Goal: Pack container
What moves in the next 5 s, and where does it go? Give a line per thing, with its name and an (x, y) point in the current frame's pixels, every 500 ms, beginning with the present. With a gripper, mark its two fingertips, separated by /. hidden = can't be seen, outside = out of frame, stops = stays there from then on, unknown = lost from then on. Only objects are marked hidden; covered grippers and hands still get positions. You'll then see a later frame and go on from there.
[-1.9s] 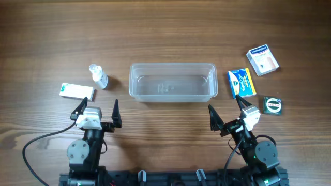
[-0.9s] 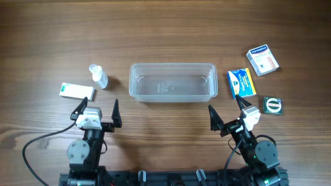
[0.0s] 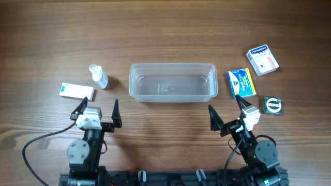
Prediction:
right gripper: (209, 105)/(237, 95) (209, 105)/(237, 95) (209, 105)/(237, 95) (209, 105)/(237, 95) (210, 105)/(238, 95) (217, 100)/(246, 95) (230, 90)/(260, 90) (244, 80)/(274, 85) (238, 80)/(267, 84) (230, 80)/(259, 81) (229, 80)/(258, 81)

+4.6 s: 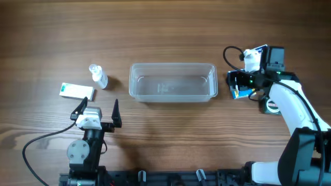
blue and yellow VapoDrops box: (242, 83) (242, 83) (242, 84) (243, 84) (224, 80) (206, 76) (196, 75) (200, 78) (200, 78) (198, 81) (195, 87)
right gripper: (228, 80)/(258, 81) (230, 80)/(258, 81) (231, 81)/(256, 81) (231, 83)/(254, 82) (213, 80)/(236, 78) (194, 77)/(218, 75) (185, 76)/(208, 74) (187, 77)/(210, 76) (188, 77)/(211, 76) (186, 77)/(212, 76) (192, 72)/(221, 72)

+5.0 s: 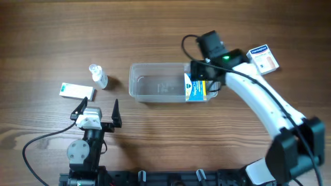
white Hansaplast box: (263, 60) (263, 60) (263, 60) (263, 60) (261, 59) (257, 58) (257, 57) (258, 57) (259, 57) (258, 58) (261, 48)
right gripper: (192, 72)/(221, 72) (253, 53)/(282, 59) (263, 53)/(291, 59) (260, 57)/(286, 64) (255, 60)/(280, 67) (249, 60)/(276, 63) (247, 58)/(273, 60) (248, 57)/(273, 58) (249, 54)/(272, 55) (245, 58)/(269, 58) (250, 49)/(273, 49)

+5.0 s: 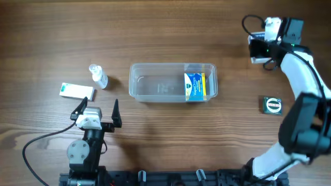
white Hansaplast box: (261, 48) (206, 59) (172, 70) (171, 77) (173, 80) (174, 82) (174, 84) stops
right gripper: (250, 49)/(273, 49) (195, 62)/(218, 60) (161, 73)/(184, 71) (160, 79)/(183, 78) (162, 81)/(184, 80) (162, 83)/(185, 82) (162, 84)/(185, 83) (195, 78)/(222, 78) (252, 78)/(279, 88) (267, 98)/(290, 114) (266, 109)/(285, 122)

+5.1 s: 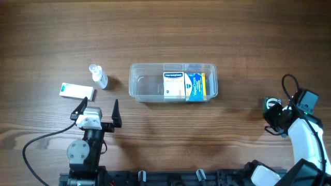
small dark green box: (273, 105) (273, 105) (273, 105) (272, 99) (271, 97) (270, 93) (270, 93) (269, 92) (269, 92) (269, 92) hidden
right gripper: (265, 112)/(284, 124) (265, 111)/(284, 123) (265, 111)/(284, 122) (266, 106)/(283, 104) (264, 104)/(282, 101) (261, 99)/(281, 101) (260, 85)/(284, 94) (260, 87)/(284, 95) (258, 89)/(282, 96) (260, 89)/(279, 95) (254, 75)/(272, 78)

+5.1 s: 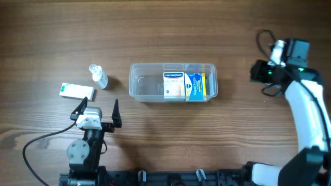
small dark green box: hidden (175, 69) (152, 76) (150, 82) (152, 86) (153, 87) (153, 87) (152, 87) (152, 88) (153, 91) (154, 93)
right gripper: (252, 71)/(271, 74) (180, 72)/(199, 68) (143, 79)/(161, 74) (142, 84)/(159, 80) (144, 86)/(161, 84) (144, 88)/(162, 85) (142, 89)/(164, 86) (142, 88)/(163, 85) (142, 88)/(163, 86) (143, 92)/(164, 89) (141, 84)/(163, 82)

